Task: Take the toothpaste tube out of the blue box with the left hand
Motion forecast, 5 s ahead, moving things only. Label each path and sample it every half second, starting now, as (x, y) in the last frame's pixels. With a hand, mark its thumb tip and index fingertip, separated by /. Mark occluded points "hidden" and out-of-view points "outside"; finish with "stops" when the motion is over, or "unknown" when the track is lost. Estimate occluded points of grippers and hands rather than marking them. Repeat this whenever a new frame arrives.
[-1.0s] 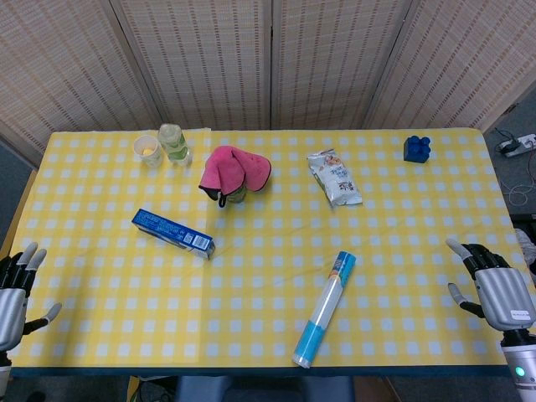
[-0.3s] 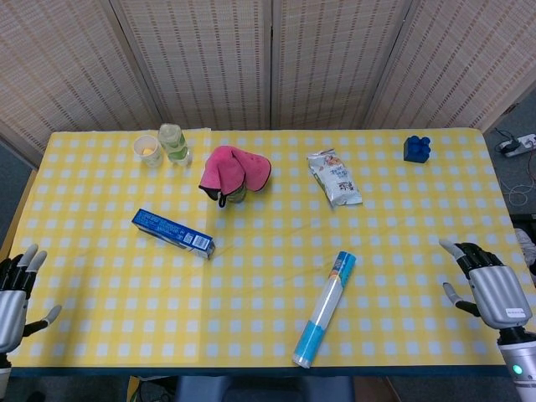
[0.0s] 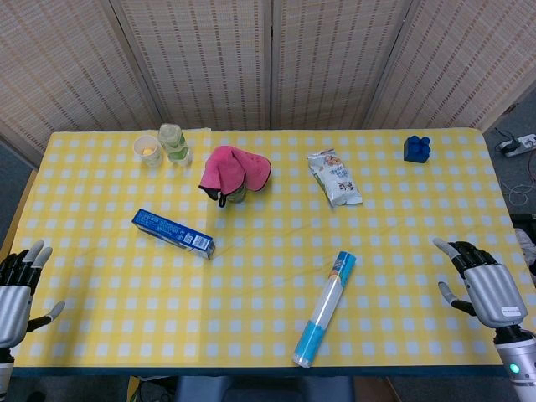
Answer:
blue toothpaste box: (173, 234) (173, 234) (173, 234) (173, 234) (173, 234) (173, 232) (162, 230) (132, 223) (92, 217) (88, 219) (145, 247)
left robot hand: (63, 303)/(50, 249) (90, 277)/(90, 223) (122, 253)/(142, 204) (139, 245)/(159, 209) (146, 238)/(167, 210) (145, 235)/(159, 212) (130, 232)/(145, 209) (95, 228)/(109, 203) (51, 228)/(62, 200) (46, 233)/(54, 205) (108, 253)/(116, 229)
right robot hand: (441, 283)/(435, 240) (443, 281)/(437, 237) (446, 277)/(441, 234) (451, 276)/(446, 232) (454, 274)/(449, 231) (454, 275)/(450, 232) (452, 276)/(447, 233) (450, 278)/(446, 234) stops

